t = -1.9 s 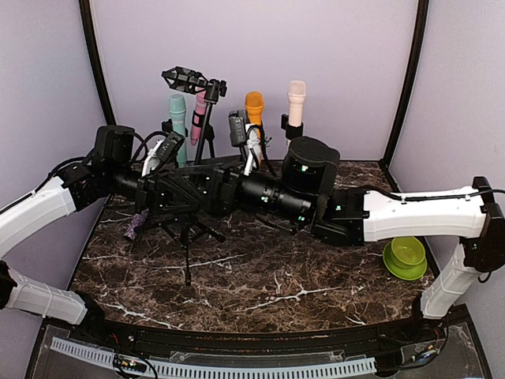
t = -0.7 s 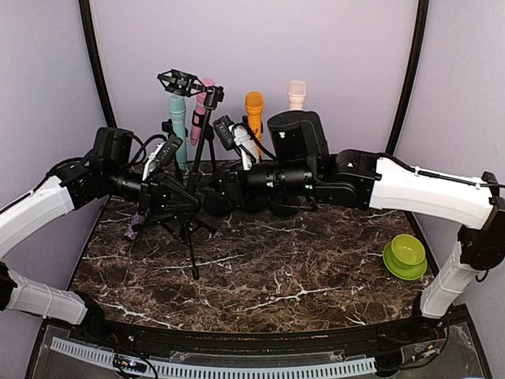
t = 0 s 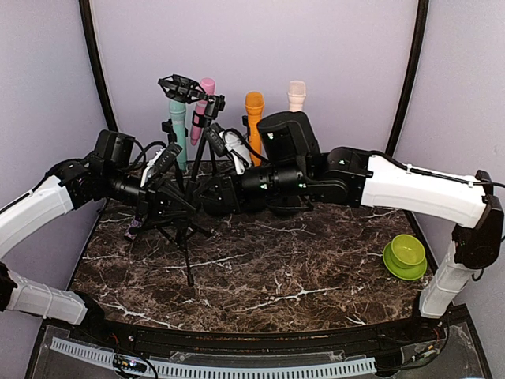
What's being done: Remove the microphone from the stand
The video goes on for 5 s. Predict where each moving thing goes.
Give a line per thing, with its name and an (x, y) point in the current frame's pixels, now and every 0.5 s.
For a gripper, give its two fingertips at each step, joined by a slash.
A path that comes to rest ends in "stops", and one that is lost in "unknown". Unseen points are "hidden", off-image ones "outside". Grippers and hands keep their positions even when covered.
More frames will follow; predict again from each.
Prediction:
black tripod stand with shock mount: (193, 174) (192, 176) (182, 169) (183, 168) (185, 167) (187, 167) (187, 167) (188, 168) (188, 169) (188, 170) (185, 165)
robot's left gripper: (195, 209)/(194, 212) (192, 211)/(191, 214) (187, 208)/(185, 211) (191, 203)/(189, 206) (191, 206)/(190, 210) (191, 209)/(189, 214) (191, 211)/(189, 216) (191, 212)/(189, 217) (191, 212)/(189, 216) (190, 214)/(188, 219) (191, 216)/(189, 220)
robot's right gripper: (197, 194)/(202, 192) (195, 199)/(198, 198) (191, 193)/(191, 196) (196, 189)/(205, 188) (192, 215)/(197, 213) (189, 217)/(191, 216) (184, 216)/(188, 215) (183, 215)/(187, 214) (185, 214)/(188, 214) (182, 216)/(184, 216) (181, 216)/(181, 219)

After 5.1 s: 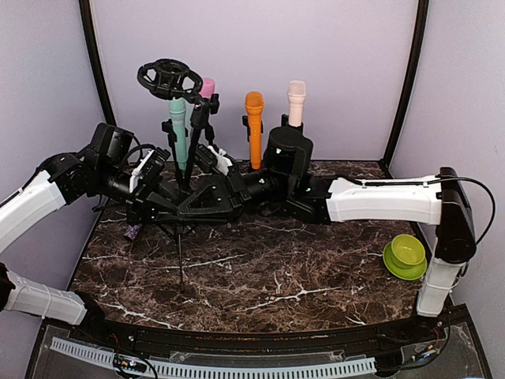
black tripod stand with shock mount: (185, 164) (176, 149) (179, 148) (188, 158) (188, 162) (180, 155) (176, 150) (175, 146) (193, 152) (203, 168) (239, 176)
robot's left gripper: (192, 213)/(189, 218) (199, 192)/(197, 199) (202, 191)/(200, 197) (201, 201)/(199, 206) (200, 209)/(197, 213) (200, 210)/(197, 215) (203, 203)/(199, 210) (204, 201)/(200, 208) (209, 218)/(206, 223) (212, 216)/(209, 220) (217, 214)/(207, 232)
robot's right gripper: (180, 212)/(180, 217) (184, 196)/(179, 203) (199, 178)/(184, 198) (193, 194)/(195, 200) (194, 201)/(195, 203) (194, 206)/(194, 210) (190, 207)/(185, 214) (192, 213)/(186, 223) (219, 189)/(224, 190) (212, 201)/(224, 187) (205, 198)/(207, 195)

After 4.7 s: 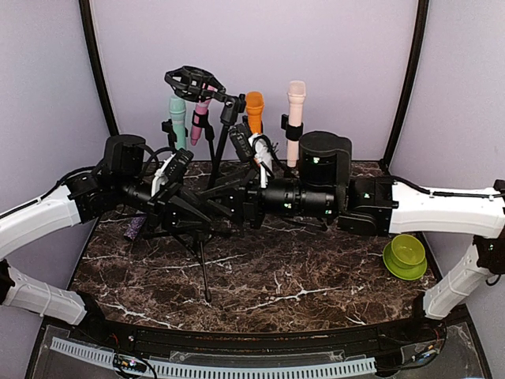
black tripod stand with shock mount: (208, 175) (270, 178) (332, 180) (355, 169) (348, 164) stops
robot's left gripper: (213, 219)/(210, 223) (213, 217)/(202, 241) (198, 216)/(190, 239) (186, 187)/(183, 210) (178, 185)/(176, 207) (175, 182)/(173, 203) (175, 185)/(172, 205) (173, 184)/(170, 205) (174, 185)/(170, 205) (173, 185)/(170, 204) (175, 180)/(172, 198)
robot's right gripper: (201, 197)/(211, 187) (243, 215)/(247, 212) (337, 201)/(342, 200) (351, 174)/(355, 174) (334, 170)/(352, 171) (349, 144)/(368, 148) (356, 107)/(366, 111) (360, 117)/(362, 118) (359, 117)/(363, 119) (338, 92)/(361, 97) (291, 108)/(318, 102)

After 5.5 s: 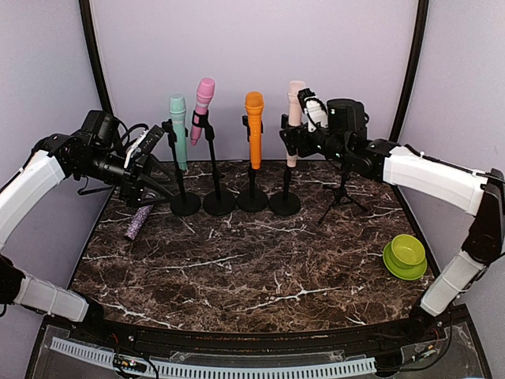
pale peach microphone: (295, 122) (296, 123) (283, 133) (245, 152) (198, 175) (199, 174) (196, 176) (197, 176) (202, 186) (206, 202) (207, 187)
black round-base microphone stand: (287, 174) (288, 176) (273, 192) (237, 219) (201, 241) (204, 237) (205, 238) (205, 240) (204, 239) (204, 237) (204, 234)
robot's left gripper: (175, 180)/(172, 198) (175, 180)/(171, 198) (176, 180)/(171, 198) (179, 181)/(169, 203) (180, 179)/(167, 206) (185, 171)/(173, 199) (178, 178)/(169, 207) (191, 174)/(181, 197) (191, 179)/(184, 194) stops
robot's right gripper: (281, 134)/(306, 127) (283, 131)/(297, 128) (286, 138)/(299, 134) (220, 182)/(227, 172) (195, 197)/(201, 185) (199, 191)/(206, 179) (194, 200)/(200, 186) (196, 198)/(202, 184) (195, 192)/(203, 176) (190, 158)/(199, 144) (191, 179)/(199, 165)

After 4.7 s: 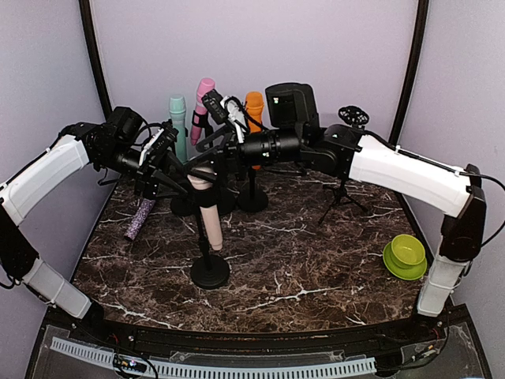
pale peach microphone: (207, 201) (206, 176) (206, 151) (225, 88) (189, 106) (161, 142) (146, 156) (143, 198) (147, 218) (151, 216) (147, 223)
robot's left gripper: (192, 179)/(186, 193) (192, 179)/(186, 193) (192, 178)/(186, 193) (194, 169)/(184, 196) (163, 138)/(153, 172) (164, 154)/(161, 164) (154, 155)/(153, 166) (142, 208)/(147, 212) (146, 216)/(153, 219) (150, 217)/(157, 219) (150, 213)/(160, 217)
robot's right gripper: (186, 169)/(198, 149) (189, 177)/(196, 165) (189, 136)/(197, 124) (253, 23)/(262, 16) (205, 64)/(214, 56) (151, 119)/(161, 109) (154, 123)/(178, 104) (236, 127)/(262, 114) (242, 205)/(266, 187) (213, 252)/(233, 231) (199, 244)/(217, 228)

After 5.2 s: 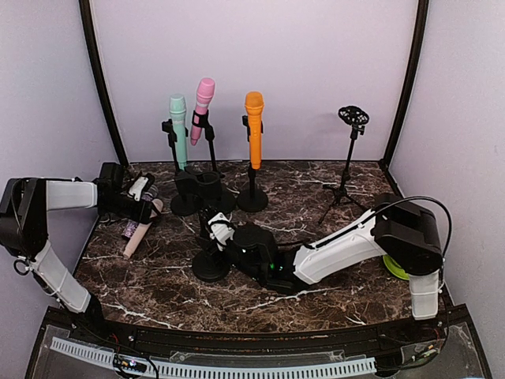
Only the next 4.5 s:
black round-base microphone stand: (204, 228) (204, 227) (207, 223) (198, 183) (187, 182) (187, 179) (185, 165) (185, 162) (183, 160) (175, 158)
robot's left gripper: (151, 213)/(160, 216) (149, 197)/(158, 201) (160, 208)/(165, 216) (184, 221)/(184, 231) (186, 225)/(186, 228) (186, 219)/(186, 222) (186, 208)/(187, 211) (186, 205)/(187, 208) (186, 207)/(186, 209) (179, 212)/(175, 214)
robot's right gripper: (197, 238)/(210, 227) (197, 234)/(205, 228) (202, 229)/(208, 225) (186, 193)/(192, 191) (176, 192)/(181, 189) (169, 184)/(186, 180) (174, 182)/(189, 181) (176, 179)/(184, 178) (176, 178)/(182, 178) (169, 179)/(167, 177)

